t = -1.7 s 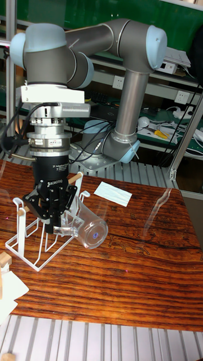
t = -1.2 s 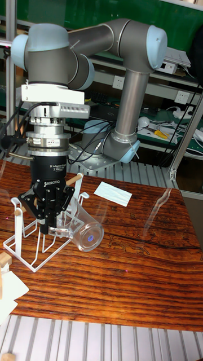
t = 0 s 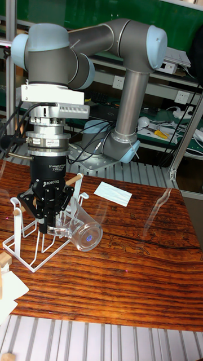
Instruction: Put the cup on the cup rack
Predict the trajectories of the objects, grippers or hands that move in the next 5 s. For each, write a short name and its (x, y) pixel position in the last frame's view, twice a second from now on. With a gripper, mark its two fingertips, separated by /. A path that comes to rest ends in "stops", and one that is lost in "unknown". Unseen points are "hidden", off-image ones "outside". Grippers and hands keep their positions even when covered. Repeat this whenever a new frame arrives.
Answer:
clear plastic cup with handle: (76, 225) (79, 228) (80, 231) (80, 236) (79, 241) (76, 243) (75, 244) (74, 246) (71, 247) (67, 247) (65, 246)
white wire cup rack with wooden handle: (46, 223) (46, 223) (46, 223) (46, 224) (46, 224) (45, 225) (45, 225) (45, 225) (44, 226) stops
black two-finger gripper: (43, 233)/(51, 227) (46, 235)/(54, 229) (47, 238)/(55, 233) (47, 243)/(55, 237) (46, 248)/(54, 242) (43, 250)/(51, 244) (42, 251)/(50, 245) (41, 253)/(49, 247) (38, 253)/(46, 248) (34, 254)/(42, 248) (31, 253)/(39, 247)

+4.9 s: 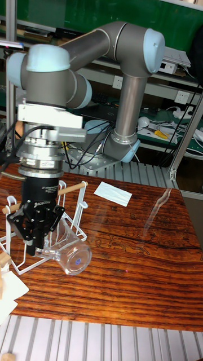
clear plastic cup with handle: (65, 247) (64, 244) (63, 241) (63, 238) (62, 235) (59, 234) (55, 233) (51, 233) (52, 232) (53, 232) (54, 232)
black two-finger gripper: (31, 254)/(39, 248) (30, 250)/(38, 245) (29, 247)/(38, 242) (28, 244)/(37, 239) (28, 240)/(37, 235) (24, 238)/(34, 234) (20, 238)/(29, 233) (15, 238)/(25, 233) (16, 238)/(25, 233) (18, 237)/(27, 232) (19, 237)/(28, 232)

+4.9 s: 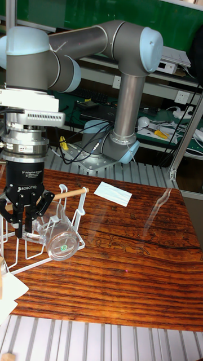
clear plastic cup with handle: (54, 231) (55, 233) (56, 234) (56, 238) (55, 242) (52, 243) (49, 243) (51, 239) (47, 235) (42, 232) (39, 232)
black two-finger gripper: (19, 237)/(28, 232) (19, 238)/(29, 233) (20, 238)/(29, 234) (18, 243)/(28, 238) (17, 248)/(27, 243) (12, 250)/(23, 244) (9, 251)/(19, 244) (11, 249)/(20, 242) (8, 246)/(17, 239) (3, 244)/(12, 236) (0, 244)/(9, 236)

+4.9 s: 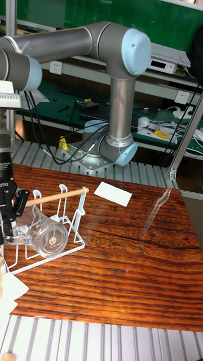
clear plastic cup with handle: (39, 232) (38, 232) (38, 233) (38, 233) (38, 233) (38, 233) (37, 234) (37, 237) (36, 238) stops
black two-finger gripper: (0, 243)/(9, 236) (0, 245)/(9, 237) (0, 246)/(9, 238) (0, 247)/(9, 239) (0, 247)/(9, 239) (1, 247)/(9, 239) (1, 249)/(8, 241) (0, 251)/(8, 243) (0, 253)/(8, 245) stops

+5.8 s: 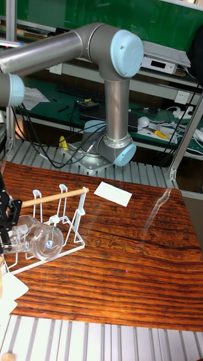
clear plastic cup with handle: (35, 238) (34, 238) (32, 239) (30, 240) (29, 241) (28, 241) (28, 241) (28, 241) (28, 241) (29, 240) (30, 240)
black two-finger gripper: (0, 253)/(7, 245) (0, 252)/(6, 245) (0, 253)/(4, 245) (0, 254)/(2, 246) (0, 256)/(1, 248) (0, 257)/(1, 250) (0, 258)/(1, 252) (0, 260)/(2, 253) (0, 261)/(3, 254) (0, 262)/(4, 256) (1, 263)/(6, 256)

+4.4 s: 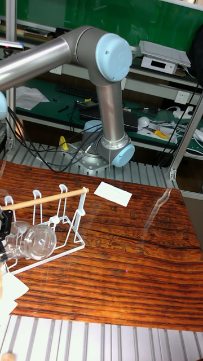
clear plastic cup with handle: (29, 240) (29, 240) (30, 239) (32, 239) (33, 238) (34, 238) (36, 237) (37, 237) (38, 237) stops
black two-finger gripper: (0, 262)/(4, 255) (1, 263)/(5, 256) (1, 264)/(7, 257) (2, 265)/(8, 258) (4, 266)/(10, 259) (6, 267)/(12, 259) (8, 267)/(14, 259) (10, 268)/(16, 260) (12, 268)/(18, 260) (13, 269)/(19, 260) (13, 269)/(19, 260)

